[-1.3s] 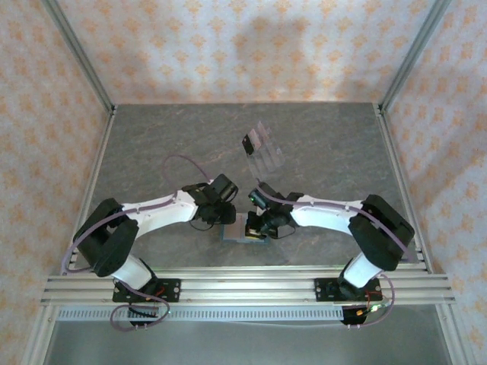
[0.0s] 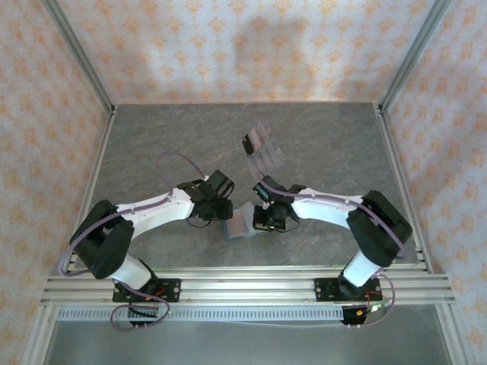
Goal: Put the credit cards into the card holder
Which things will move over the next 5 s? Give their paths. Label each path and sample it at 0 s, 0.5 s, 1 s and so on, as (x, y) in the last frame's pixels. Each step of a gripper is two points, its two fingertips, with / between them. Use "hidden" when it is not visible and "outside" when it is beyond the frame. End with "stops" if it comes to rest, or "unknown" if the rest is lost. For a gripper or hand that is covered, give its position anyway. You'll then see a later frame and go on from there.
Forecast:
robot's right gripper: (258, 228)/(258, 228) (257, 217)/(258, 217) (250, 217)/(251, 217) (244, 165)/(251, 166) (256, 135)/(261, 135) (261, 127)/(267, 126) (261, 132)/(267, 131) (260, 130)/(265, 129) (261, 130)/(262, 130) (263, 127)/(263, 127) (267, 110)/(267, 110)

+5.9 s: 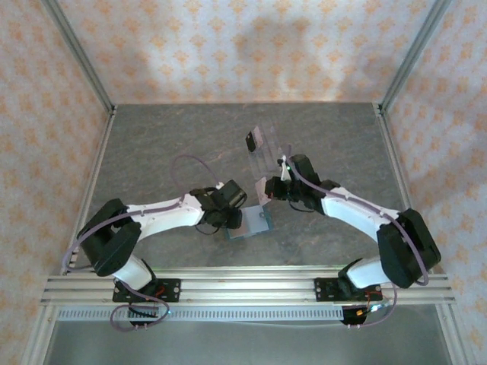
pink patterned credit card: (263, 191) (255, 201) (249, 208) (247, 212) (247, 218) (244, 221) (240, 222) stops
robot's left gripper: (226, 220)/(237, 221) (223, 224)/(232, 225) (224, 224)/(233, 225) (224, 224)/(233, 225) (223, 224)/(232, 225) (223, 224)/(232, 225) (222, 222)/(232, 222) (221, 213)/(221, 213) (220, 220)/(220, 220) stops
robot's right gripper: (266, 188)/(266, 188) (255, 201)/(255, 201) (251, 205)/(251, 205) (249, 207)/(249, 207) (250, 219)/(250, 219) (246, 220)/(246, 220) (241, 220)/(241, 220) (240, 220)/(240, 220) (239, 221)/(239, 221) (239, 221)/(243, 222) (244, 218)/(245, 219)

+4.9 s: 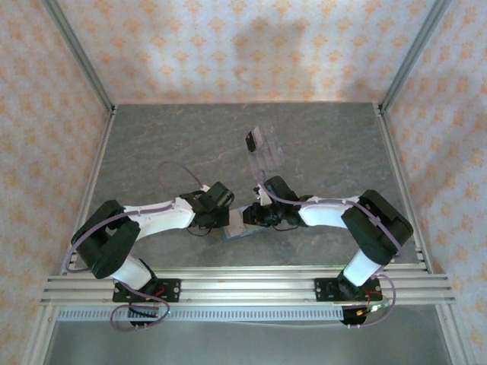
robot's right gripper: (243, 220)/(247, 220) (245, 218)/(245, 218) (242, 220)/(242, 220) (242, 220)/(242, 220) (240, 220)/(242, 220) (246, 210)/(250, 210) (251, 210)/(257, 209) (251, 211)/(257, 209) (252, 211)/(254, 210) (254, 211)/(254, 211) (245, 210)/(245, 210)

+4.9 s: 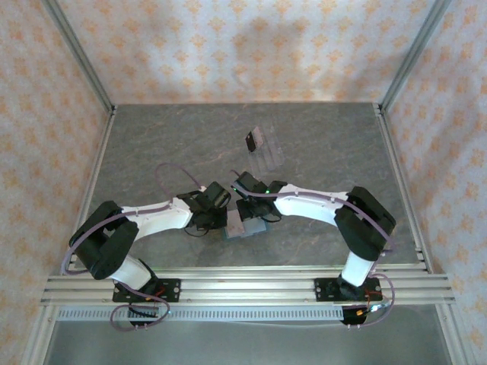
robot's right gripper: (247, 209)/(247, 209) (245, 210)/(245, 210) (235, 211)/(239, 210) (232, 212)/(238, 212) (236, 218)/(243, 217) (245, 212)/(251, 211) (253, 211)/(263, 209) (250, 207)/(260, 205) (248, 212)/(256, 210) (252, 210)/(252, 210) (248, 210)/(248, 210)

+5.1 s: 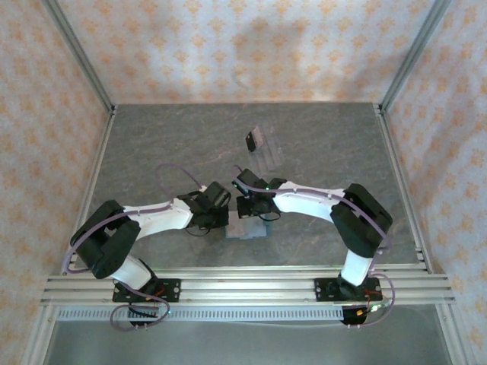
robot's left gripper: (222, 221)/(222, 221) (222, 221)/(222, 221) (222, 221)/(222, 221) (222, 221)/(222, 221) (221, 221)/(222, 221) (209, 226)/(213, 225) (204, 227)/(212, 226) (219, 224)/(229, 223) stops
robot's right gripper: (246, 210)/(246, 210) (232, 209)/(234, 209) (227, 207)/(234, 208) (224, 208)/(229, 210) (221, 208)/(225, 210) (211, 211)/(215, 213) (218, 195)/(221, 195) (254, 143)/(259, 143) (255, 136)/(259, 135) stops

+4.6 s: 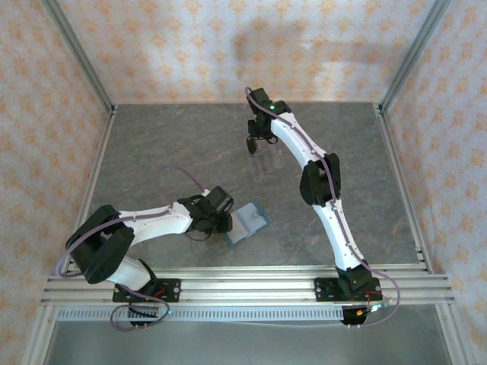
pale pink credit card: (259, 139) (259, 139) (259, 139) (258, 136) (259, 126) (260, 144) (257, 167) (253, 189) (249, 201) (244, 204) (240, 208)
robot's left gripper: (219, 225)/(228, 225) (219, 226)/(228, 225) (219, 226)/(228, 225) (219, 225)/(228, 225) (217, 226)/(225, 226) (214, 223)/(223, 223) (218, 228)/(223, 227) (220, 217)/(224, 216) (219, 217)/(221, 217) (215, 219)/(217, 219) (215, 219)/(217, 219)
robot's right gripper: (257, 136)/(262, 135) (255, 138)/(259, 137) (255, 139)/(255, 139) (255, 136)/(255, 136) (258, 118)/(258, 118) (262, 138)/(262, 138) (265, 179)/(265, 179) (257, 197)/(257, 197) (249, 196)/(249, 196) (244, 201)/(244, 201) (241, 206)/(241, 206)

